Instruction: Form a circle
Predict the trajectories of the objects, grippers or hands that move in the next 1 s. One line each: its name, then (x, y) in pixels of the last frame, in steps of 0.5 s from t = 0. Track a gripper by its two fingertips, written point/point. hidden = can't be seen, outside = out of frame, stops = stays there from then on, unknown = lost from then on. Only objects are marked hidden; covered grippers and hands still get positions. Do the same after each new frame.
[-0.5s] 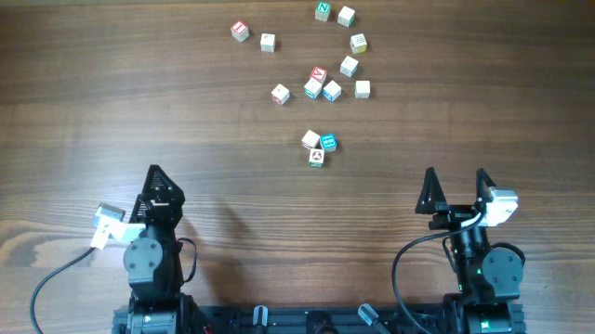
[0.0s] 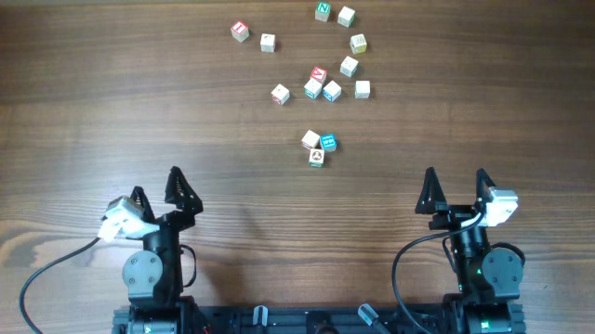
robot's left gripper: (140, 187)/(177, 169) (151, 182)/(194, 172) (151, 182)/(194, 172)

